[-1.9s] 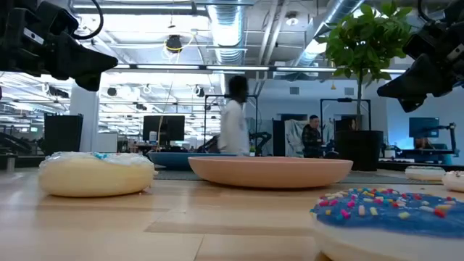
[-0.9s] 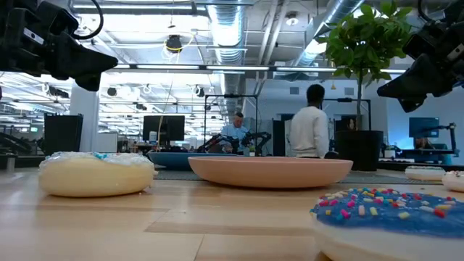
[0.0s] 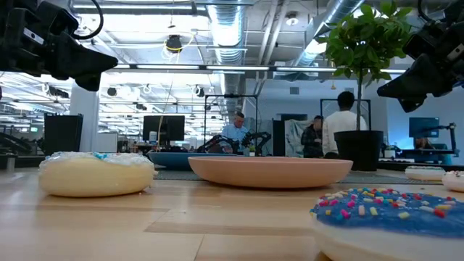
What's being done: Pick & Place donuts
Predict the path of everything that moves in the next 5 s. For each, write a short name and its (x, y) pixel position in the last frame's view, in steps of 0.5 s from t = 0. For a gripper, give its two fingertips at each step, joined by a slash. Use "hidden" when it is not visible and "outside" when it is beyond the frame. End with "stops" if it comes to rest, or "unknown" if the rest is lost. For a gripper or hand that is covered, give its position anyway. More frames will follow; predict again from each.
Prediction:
robot's right gripper: (378, 93)/(378, 93) (378, 93)/(378, 93) (378, 93)/(378, 93) (378, 93)/(378, 93) (378, 93)/(378, 93) (367, 61)/(367, 61) (351, 24)/(351, 24) (352, 37)/(352, 38) (393, 100)/(397, 103) (423, 154)/(431, 151) (419, 170)/(429, 167)

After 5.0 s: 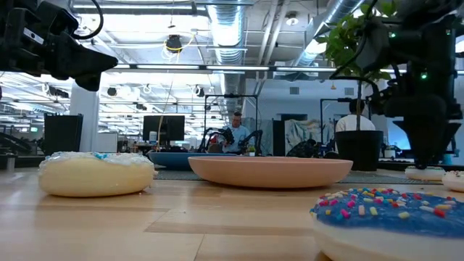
small white donut with dark sprinkles: (425, 173) (425, 173) (424, 173) (423, 173) (386, 158) (325, 133) (263, 108) (260, 141) (260, 155) (260, 164) (260, 164)
robot's right gripper: (419, 170)/(429, 167) (427, 183)/(433, 176) (422, 177)/(429, 172) (423, 176)/(428, 173) (424, 176)/(428, 173) (348, 118)/(352, 122) (265, 111)/(268, 115) (261, 147)/(266, 150) (261, 145)/(267, 149) (285, 108)/(285, 111) (310, 101)/(310, 102)

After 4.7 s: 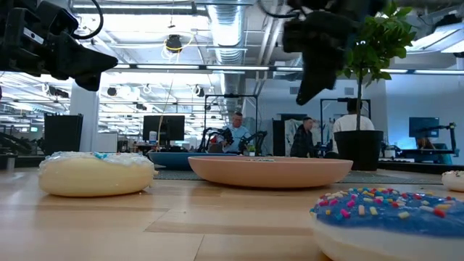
robot's left gripper: (116, 64)/(116, 64) (116, 64)/(116, 64) (116, 64)/(116, 64) (131, 74)/(131, 74) (141, 91)/(142, 91) (115, 132)/(123, 133) (106, 156)/(114, 159) (108, 145)/(116, 149) (96, 152)/(104, 157) (99, 153)/(108, 156) (99, 153)/(108, 156)
robot's right gripper: (299, 104)/(299, 104) (307, 100)/(307, 100) (306, 108)/(306, 108) (306, 113)/(306, 113) stops

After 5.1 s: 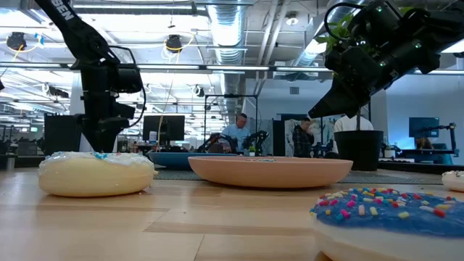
yellow donut: hidden hidden hidden hidden hidden hidden (138, 139) (174, 125) (190, 137) (205, 150) (205, 157)
robot's left gripper: (99, 154)/(107, 158) (99, 156)/(107, 161) (101, 162)/(110, 165) (100, 163)/(110, 166) (102, 163)/(109, 165) (102, 163)/(108, 165) (130, 145)/(136, 145) (183, 131)/(188, 130) (200, 157)/(205, 157) stops

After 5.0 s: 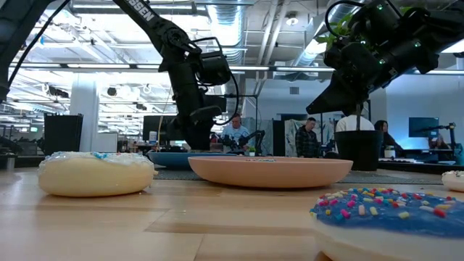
robot's left gripper: (201, 156)/(207, 157) (200, 153)/(208, 154) (198, 116)/(206, 115) (170, 99)/(173, 95) (140, 112)/(140, 112) (146, 98)/(146, 98) (140, 108)/(140, 108) (137, 108)/(137, 108) stops
robot's right gripper: (307, 111)/(307, 111) (307, 111)/(307, 111) (307, 112)/(307, 112) (312, 119)/(312, 119) (311, 117)/(311, 117) (307, 109)/(307, 109) (340, 85)/(340, 85) (463, 119)/(463, 119) outside outside outside

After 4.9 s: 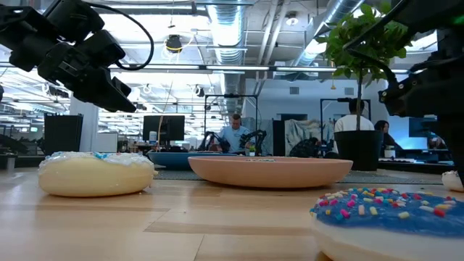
small pale pink sprinkled donut: (460, 181) (444, 167) (429, 152) (325, 129) (293, 151) (294, 158) (291, 168) stops
robot's left gripper: (136, 109)/(136, 109) (136, 109)/(136, 109) (135, 109)/(135, 109) (135, 109)/(135, 109) (134, 109)/(134, 109) (133, 110)/(133, 110) (133, 110)/(133, 110) (140, 100)/(140, 100) (146, 78)/(146, 78) (149, 98)/(149, 98) (109, 83)/(109, 83)
robot's right gripper: outside outside (448, 182)/(457, 180) (304, 118)/(316, 124) (286, 171)/(297, 171) (287, 166)/(300, 166) (287, 165)/(301, 165) (294, 102)/(297, 104) (312, 106)/(312, 106) (311, 109)/(311, 109) (322, 116)/(322, 116)

